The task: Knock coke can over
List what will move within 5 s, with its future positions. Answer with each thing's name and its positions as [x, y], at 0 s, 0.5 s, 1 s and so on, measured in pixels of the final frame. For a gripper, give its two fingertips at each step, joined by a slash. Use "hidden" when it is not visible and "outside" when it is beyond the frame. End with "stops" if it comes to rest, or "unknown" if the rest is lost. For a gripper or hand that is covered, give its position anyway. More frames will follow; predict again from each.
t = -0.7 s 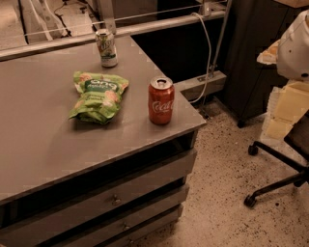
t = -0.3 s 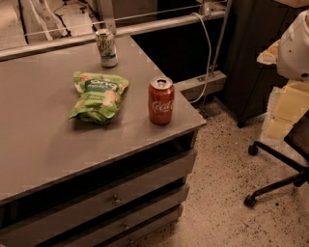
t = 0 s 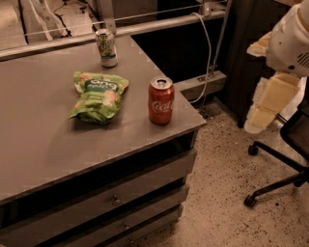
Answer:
red Coca-Cola can: [161, 100] [161, 100] [161, 100] [161, 100] [161, 100] [161, 99] [160, 97] [154, 94] [148, 91] [140, 91] [141, 92]
robot gripper: [252, 130]/[249, 51] [202, 107]/[199, 37] [179, 104]/[176, 41] [170, 111]/[167, 53] [165, 114]/[163, 65] [162, 111]/[160, 75] [155, 102]/[155, 83] [147, 101]/[147, 83] [139, 100]/[138, 83] [131, 104]/[130, 86] [134, 106]/[133, 88]

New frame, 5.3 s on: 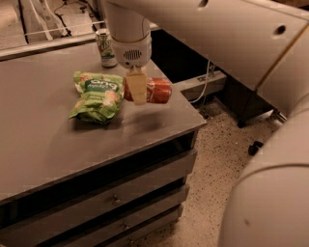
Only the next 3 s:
red Coca-Cola can: [147, 90] [152, 94] [157, 98] stops
robot gripper: [140, 103]/[138, 86] [147, 107]/[144, 90] [154, 111]/[150, 94] [153, 114]/[148, 90] [154, 118]/[146, 83] [166, 116]/[157, 77] [185, 114]/[172, 72]

